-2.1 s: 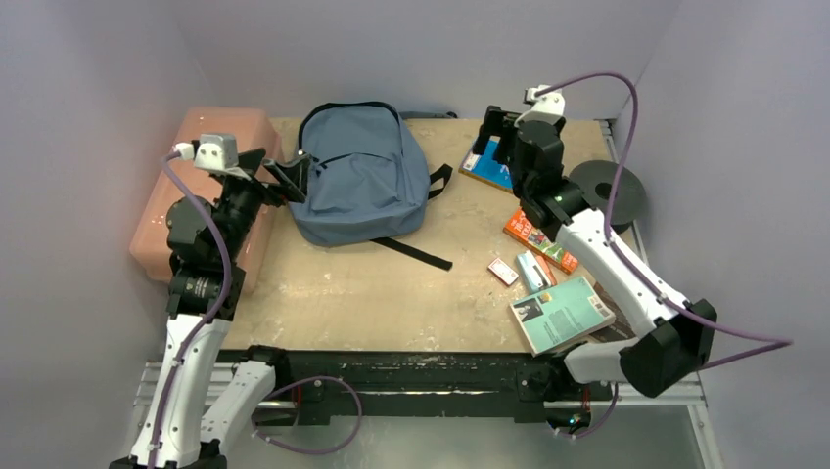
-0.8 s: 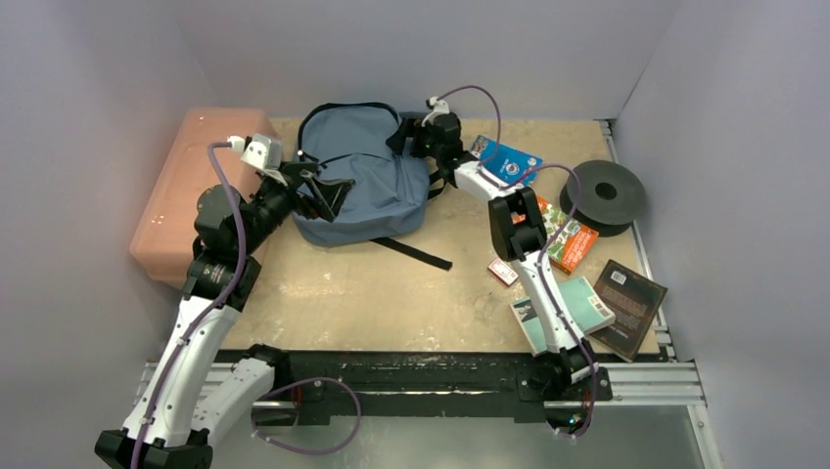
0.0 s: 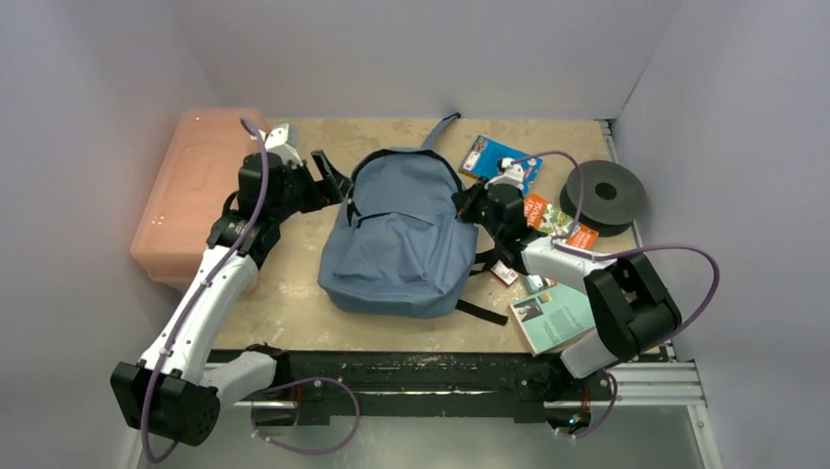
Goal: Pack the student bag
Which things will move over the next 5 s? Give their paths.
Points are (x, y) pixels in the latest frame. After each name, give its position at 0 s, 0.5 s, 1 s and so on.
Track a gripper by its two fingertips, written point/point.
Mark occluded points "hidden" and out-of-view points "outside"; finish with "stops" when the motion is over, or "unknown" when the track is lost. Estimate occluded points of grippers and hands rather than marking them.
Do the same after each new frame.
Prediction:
blue backpack: (399, 234) (408, 249) (409, 249) (418, 240) (426, 233) (427, 234) (429, 242) (434, 250) (431, 250) (431, 248) (424, 255)
robot's left gripper: (322, 190)/(350, 182) (328, 206)/(354, 191) (350, 196)/(369, 189) (372, 183)/(373, 183) (382, 168)/(382, 168) (382, 169)/(384, 168) (344, 203)/(364, 203) (366, 212)/(375, 213) (370, 204)/(378, 205) (374, 199)/(374, 199) (358, 207)/(358, 207)
robot's right gripper: (453, 194)/(453, 194) (465, 185)/(491, 186) (402, 204)/(418, 198) (376, 208)/(388, 201) (372, 203)/(383, 195) (377, 199)/(377, 199) (382, 193)/(382, 193) (383, 199)/(383, 199) (386, 191)/(386, 191) (407, 165)/(407, 165) (476, 161)/(476, 161)

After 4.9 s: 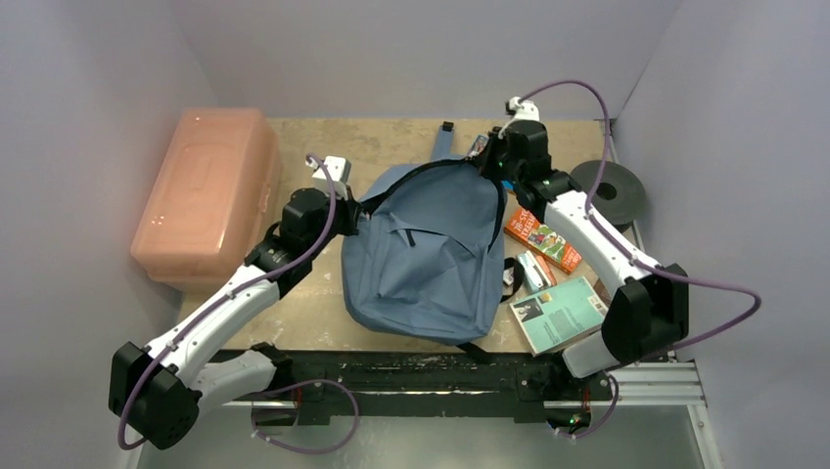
blue backpack: (424, 254) (420, 260) (416, 261) (398, 251) (387, 256) (392, 263) (393, 264) (393, 264) (390, 261) (382, 243) (394, 252)
robot's left gripper: (358, 204)/(358, 204) (356, 175)/(388, 184) (397, 174)/(412, 184) (359, 165)/(359, 165) (352, 180)/(352, 180) (343, 156)/(376, 172) (412, 132)/(434, 159) (409, 174)/(438, 161) (416, 173)/(416, 173) (420, 158)/(420, 158) (436, 197)/(436, 197)
robot's right gripper: (477, 156)/(477, 156) (441, 158)/(441, 158) (434, 156)/(434, 156) (473, 166)/(473, 166) (461, 216)/(461, 216) (448, 187)/(448, 187) (445, 187)/(445, 187) (445, 189)/(445, 189) (442, 205)/(442, 205) (433, 215)/(455, 210) (469, 197)/(489, 202)

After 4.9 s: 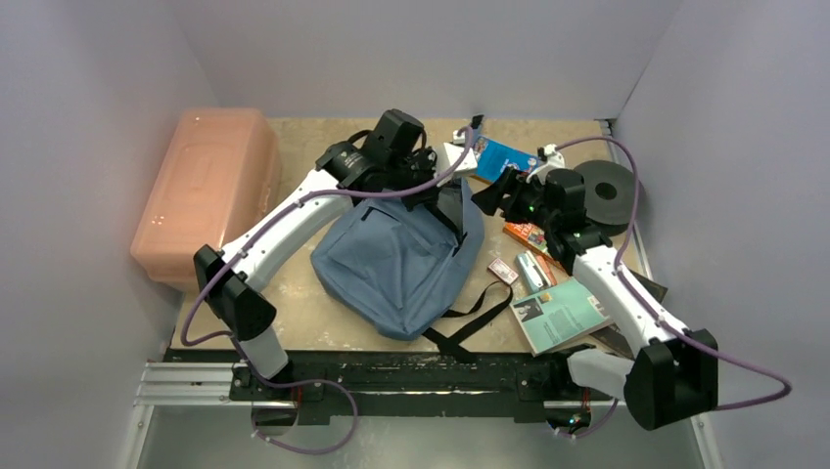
blue backpack: (398, 251) (371, 252) (386, 231) (389, 230) (386, 220) (381, 190) (368, 189) stops
blue book with yellow cover side: (502, 165) (502, 165) (502, 165) (502, 165) (502, 165) (502, 165) (502, 165) (502, 165) (502, 165) (500, 164) (485, 162)
robot's left gripper: (437, 197)/(437, 197) (453, 193)/(453, 193) (439, 212)/(439, 212) (414, 221)/(414, 221) (408, 183)/(408, 183) (379, 123)/(379, 123) (357, 166)/(357, 166) (349, 182)/(353, 182) (345, 207)/(369, 214) (360, 226)/(383, 232) (405, 207)/(424, 205)
robot's right gripper: (472, 197)/(493, 202) (407, 260)/(420, 262) (402, 260)/(420, 259) (457, 209)/(488, 218) (460, 227)/(460, 227) (422, 218)/(422, 218) (394, 219)/(418, 224) (507, 167)/(536, 183) (522, 141)/(549, 156) (522, 153)/(539, 164) (524, 156)/(524, 156)

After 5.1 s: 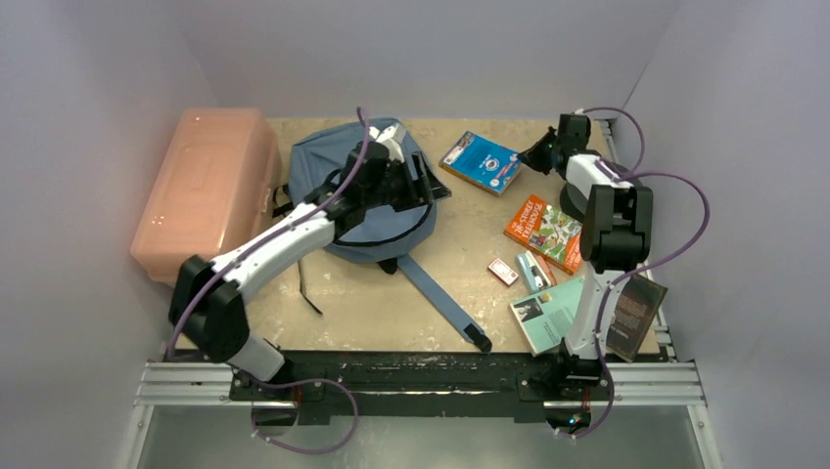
blue book with yellow cover side: (481, 162) (480, 166) (488, 168) (489, 173) (458, 167) (412, 175) (400, 209) (408, 207) (436, 212) (465, 221) (491, 230)
robot's left gripper: (429, 199)/(448, 193) (459, 194)/(478, 177) (468, 201)/(481, 178) (480, 187)/(481, 184) (462, 173)/(466, 171) (390, 198)/(394, 195) (387, 219)/(391, 214) (383, 220)/(398, 208) (365, 200)/(393, 223) (394, 222)/(401, 237) (393, 220)/(399, 233)
robot's right gripper: (518, 156)/(518, 156) (511, 169)/(511, 169) (518, 165)/(518, 165) (520, 170)/(520, 181) (483, 143)/(514, 152) (419, 223)/(451, 198) (378, 245)/(408, 215) (402, 222)/(408, 218) (508, 193)/(515, 194) (503, 209)/(510, 210) (496, 224)/(503, 225)

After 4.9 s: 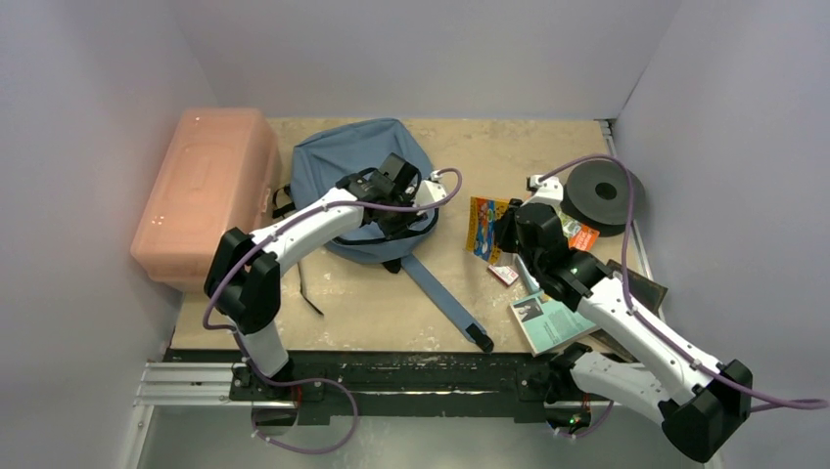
blue backpack: (364, 190) (363, 189) (373, 214) (382, 219) stops
blue book with yellow cover side: (490, 229) (498, 231) (476, 233) (419, 243) (406, 222) (408, 201) (401, 220) hidden hidden (383, 210) hidden
robot's left gripper: (392, 218)/(398, 230) (393, 234)/(393, 234) (380, 171)/(380, 171) (391, 169)/(391, 169) (391, 167)/(391, 167) (398, 171)/(398, 171) (400, 176)/(400, 176) (398, 175)/(398, 175) (393, 172)/(393, 172) (388, 168)/(388, 168) (394, 198)/(394, 198)
robot's right gripper: (496, 222)/(502, 223) (501, 225)/(508, 226) (499, 224)/(504, 228) (439, 244)/(442, 249) (427, 208)/(429, 213) (406, 189)/(410, 195) (382, 208)/(399, 220) (380, 194)/(382, 197) (377, 190)/(381, 196) (388, 209)/(417, 215) (541, 205)/(570, 227)

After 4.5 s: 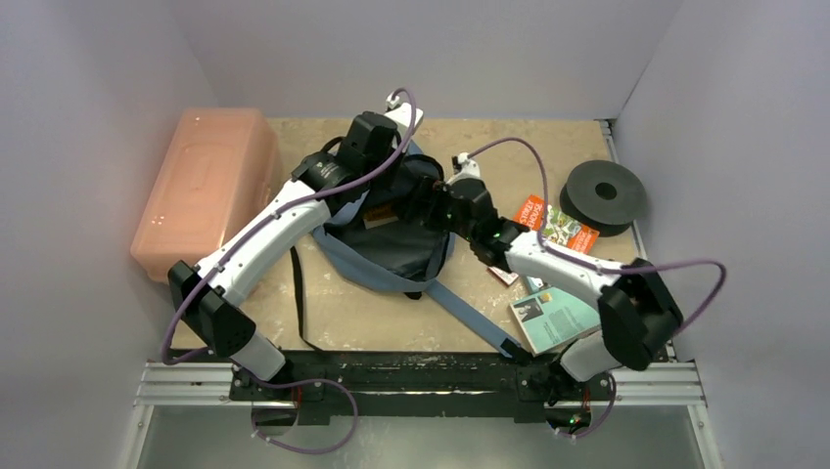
blue backpack: (383, 216) (383, 216) (383, 215) (382, 215) (382, 214) (381, 212) (381, 212) (381, 213) (361, 218) stops
orange book: (550, 233) (549, 233) (548, 233) (510, 208) (496, 199) (484, 191) (486, 187) (487, 183) (437, 195) (424, 197) (424, 196)
orange marker: hidden hidden (545, 269) (536, 264) (533, 261) stops
robot's left gripper: (388, 169)/(388, 169) (395, 199)/(395, 199) (402, 211)/(402, 211) (396, 214)/(411, 221) (455, 185)/(477, 183) (451, 197)/(472, 189) (459, 200)/(479, 188) (465, 182)/(480, 171) (458, 191)/(472, 181) (411, 201)/(433, 193) (400, 224)/(419, 216)
robot's right gripper: (392, 208)/(421, 213) (547, 206)/(576, 230) (572, 232)/(591, 262) (495, 214)/(517, 231) (500, 171)/(522, 187) (502, 184)/(517, 193) (500, 191)/(506, 195) (501, 187)/(504, 190) (449, 202)/(451, 204) (443, 208)/(445, 209) (443, 208)/(445, 209)

